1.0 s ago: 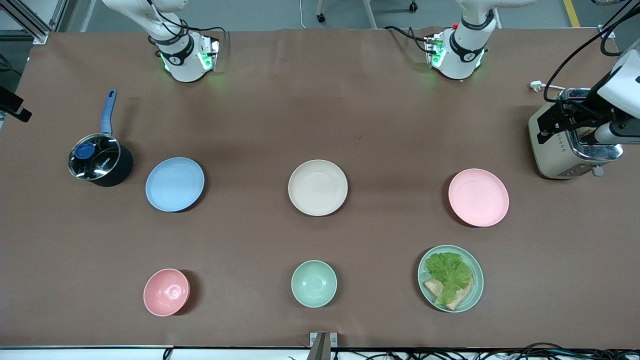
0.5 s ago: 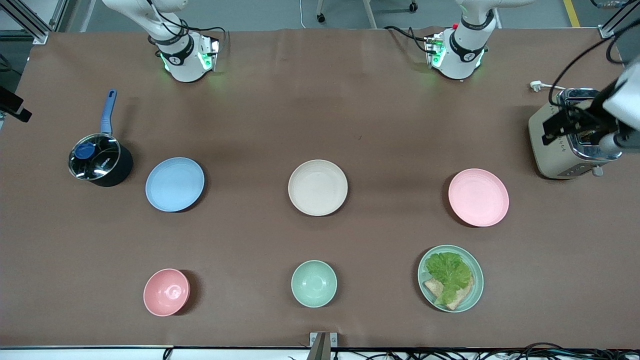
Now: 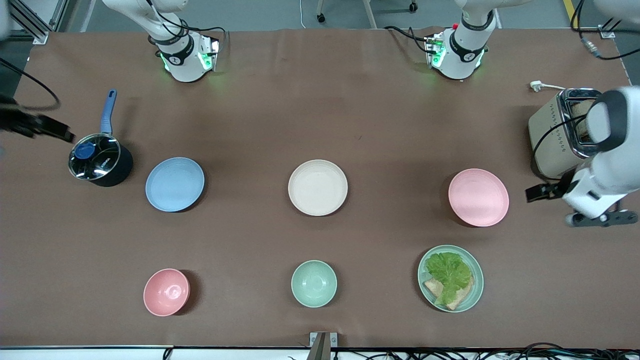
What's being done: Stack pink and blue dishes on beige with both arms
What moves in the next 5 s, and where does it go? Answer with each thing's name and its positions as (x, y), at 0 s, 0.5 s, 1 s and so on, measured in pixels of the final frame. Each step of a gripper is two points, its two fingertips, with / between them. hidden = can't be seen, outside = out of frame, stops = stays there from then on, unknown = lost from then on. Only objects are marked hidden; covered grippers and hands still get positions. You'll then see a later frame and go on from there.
pink plate: (478, 197) (478, 197) (478, 197) (478, 209) (467, 209) (436, 204) (387, 197) (337, 189) (317, 187) stops
blue plate: (175, 184) (175, 184) (175, 184) (175, 184) (175, 184) (175, 185) (175, 188) (176, 192) (202, 194) (240, 187) (256, 182)
robot's left gripper: (530, 198)/(565, 196) (508, 209)/(535, 208) (500, 209)/(518, 208) (503, 209)/(507, 209) (498, 210)/(499, 210) (477, 201)/(479, 201) (407, 185)/(409, 185) (351, 183)/(352, 183) (344, 183)/(346, 183) (343, 185)/(344, 185) (338, 186)/(353, 186)
robot's right gripper: (35, 134)/(71, 139) (107, 172)/(135, 173) (129, 183)/(152, 185) (140, 186)/(154, 187) (147, 186)/(155, 186) (150, 185)/(152, 185) (145, 184)/(146, 184) (133, 189)/(134, 189) (171, 195)/(172, 195) (209, 186)/(210, 186) (225, 181)/(226, 181)

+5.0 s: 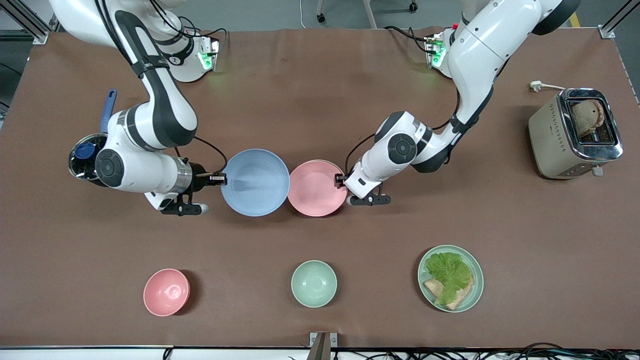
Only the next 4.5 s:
blue plate: (255, 182) (282, 178) (310, 178) (313, 182) (316, 186) stops
robot's left gripper: (338, 186)/(352, 186) (379, 194)/(409, 192) (470, 190)/(510, 186) (539, 167)/(587, 167) (551, 145)/(598, 144) (550, 135)/(596, 135) (539, 121)/(584, 122) (540, 115)/(585, 114) (545, 114)/(591, 115) (544, 118)/(589, 119)
robot's right gripper: (224, 182)/(226, 181) (253, 176)/(254, 176) (280, 178)/(281, 178) (283, 180)/(285, 180) (285, 179)/(288, 179) (260, 181)/(281, 181) (114, 164)/(146, 169) (5, 115)/(43, 120) outside/(38, 122) outside/(36, 118)

